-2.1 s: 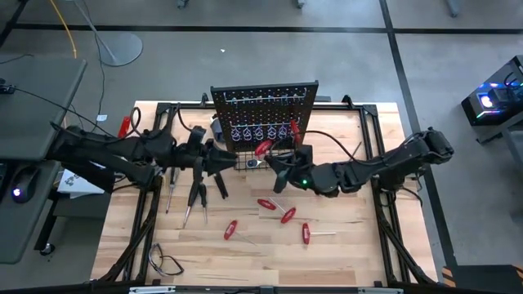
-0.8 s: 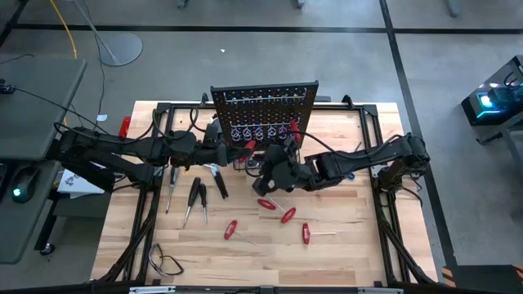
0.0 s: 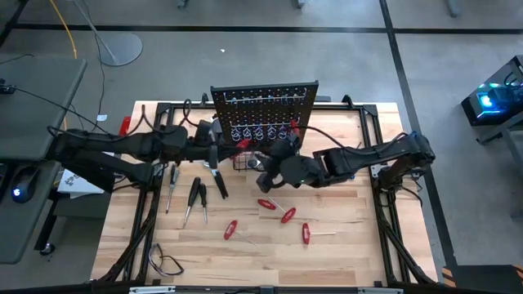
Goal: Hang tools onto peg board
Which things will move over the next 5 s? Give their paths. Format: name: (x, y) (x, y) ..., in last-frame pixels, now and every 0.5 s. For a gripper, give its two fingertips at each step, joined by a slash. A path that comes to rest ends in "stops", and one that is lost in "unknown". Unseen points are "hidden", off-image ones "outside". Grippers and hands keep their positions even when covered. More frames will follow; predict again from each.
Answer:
red T-handle hex key: (243, 147) (244, 164) (248, 165) (248, 167) (249, 166) (249, 165) (249, 165) (260, 157) (286, 141) (296, 129) (289, 124)
robot's left gripper: (240, 148)/(241, 149) (241, 164)/(241, 167) (246, 169)/(245, 172) (248, 165)/(247, 168) (249, 165)/(249, 168) (250, 163)/(250, 166) (250, 163)/(250, 166) (241, 156)/(240, 169) (224, 146)/(225, 157) (223, 141)/(224, 150) (223, 139)/(224, 149)
robot's right gripper: (255, 154)/(259, 150) (247, 170)/(252, 159) (248, 172)/(252, 160) (249, 172)/(252, 160) (250, 167)/(251, 163) (249, 168)/(251, 161) (251, 166)/(251, 164) (255, 165)/(256, 163) (293, 145)/(294, 144) (301, 121)/(302, 121) (288, 114)/(289, 113)

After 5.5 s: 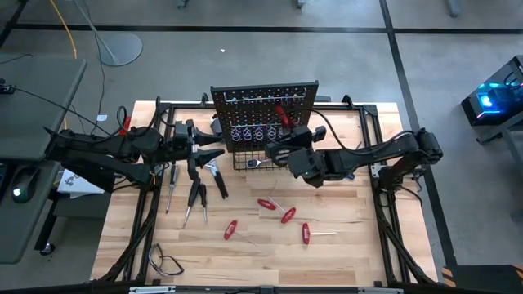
red T-handle hex key: (282, 119) (286, 122) (283, 131) stops
robot's left gripper: (223, 139)/(224, 150) (223, 141)/(225, 152) (223, 141)/(225, 152) (223, 147)/(224, 158) (218, 178)/(217, 188) (219, 181)/(218, 192) (220, 182)/(218, 192) (220, 181)/(219, 191) (220, 181)/(219, 191) (220, 179)/(220, 189) (220, 176)/(221, 186)
robot's right gripper: (283, 120)/(285, 119) (287, 123)/(289, 122) (284, 126)/(293, 124) (280, 155)/(288, 149) (288, 243)/(293, 237) (308, 230)/(316, 228) (303, 228)/(311, 225) (303, 233)/(311, 230) (309, 241)/(317, 237) (310, 243)/(317, 237) (308, 236)/(308, 236)

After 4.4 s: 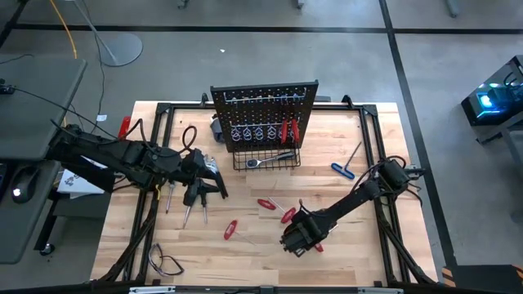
red T-handle hex key: (320, 239) (315, 243) hidden (313, 225) hidden hidden hidden hidden hidden hidden (302, 218)
robot's left gripper: (220, 180)/(220, 189) (220, 177)/(221, 187) (222, 174)/(222, 184) (221, 174)/(222, 184) (222, 175)/(222, 185) (222, 174)/(222, 183) (222, 169)/(224, 177) (222, 168)/(224, 176) (222, 177)/(223, 184) (227, 167)/(226, 177) (232, 173)/(230, 185)
robot's right gripper: (310, 243)/(317, 237) (310, 239)/(311, 238) (305, 227)/(305, 227) (324, 228)/(324, 228) (315, 221)/(319, 219) (326, 222)/(322, 213) (324, 226)/(319, 218) (321, 224)/(320, 223) (315, 224)/(315, 224) (287, 200)/(287, 200) (286, 205)/(286, 205)

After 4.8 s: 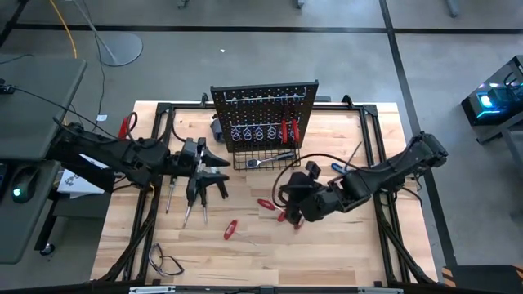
red T-handle hex key: (302, 218) hidden hidden hidden hidden (266, 171) (258, 159) (252, 151) (248, 151) (245, 150) (242, 149)
robot's left gripper: (231, 165)/(229, 177) (234, 184)/(232, 194) (235, 187)/(234, 197) (235, 186)/(233, 196) (234, 174)/(231, 186) (243, 157)/(242, 175) (253, 149)/(257, 170) (251, 136)/(259, 155) (251, 132)/(259, 150) (250, 133)/(258, 149) (252, 137)/(255, 143)
robot's right gripper: (281, 189)/(281, 189) (291, 227)/(292, 223) (290, 225)/(294, 215) (292, 225)/(292, 224) (279, 204)/(279, 204) (260, 148)/(260, 148) (260, 130)/(260, 130) (258, 127)/(258, 127) (255, 126)/(255, 126) (251, 125)/(251, 125) (250, 125)/(250, 125)

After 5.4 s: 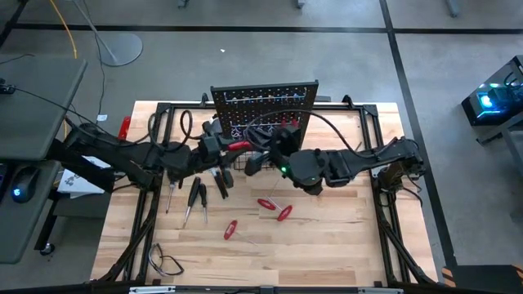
red T-handle hex key: (239, 149) (231, 174) (239, 192) hidden hidden hidden hidden (224, 160) (220, 146) (216, 140) (215, 138)
robot's left gripper: (248, 141)/(249, 144) (230, 178)/(230, 181) (245, 192)/(244, 195) (251, 194)/(250, 197) (251, 194)/(251, 197) (235, 186)/(232, 198) (228, 169)/(225, 179) (221, 152)/(217, 166) (215, 140)/(210, 156) (211, 130)/(206, 147) (213, 128)/(208, 145)
robot's right gripper: (250, 131)/(252, 130) (256, 188)/(259, 178) (256, 202)/(256, 193) (255, 195)/(255, 186) (254, 193)/(254, 193) (268, 197)/(268, 197) (244, 184)/(244, 184) (226, 166)/(226, 166) (222, 149)/(222, 149) (216, 145)/(216, 145) (216, 139)/(216, 139)

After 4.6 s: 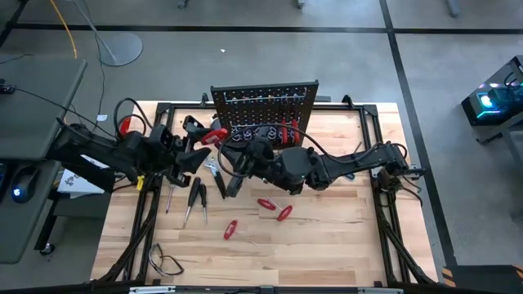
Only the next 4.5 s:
red T-handle hex key: (216, 140) (215, 137) (214, 134) (212, 129) (225, 123) (244, 122) (266, 122) (270, 122) (275, 124) (277, 123)
robot's left gripper: (214, 131)/(210, 148) (215, 128)/(211, 144) (213, 129)/(212, 134) (211, 125)/(210, 127) (211, 109)/(211, 112) (254, 120)/(256, 122) (265, 116)/(268, 118) (272, 118)/(274, 120) (275, 119)/(277, 121) (278, 120)/(280, 122)
robot's right gripper: (216, 143)/(216, 143) (215, 139)/(215, 139) (215, 139)/(215, 139) (215, 141)/(216, 140) (250, 138)/(260, 129) (285, 140)/(297, 133) (285, 143)/(297, 135) stops

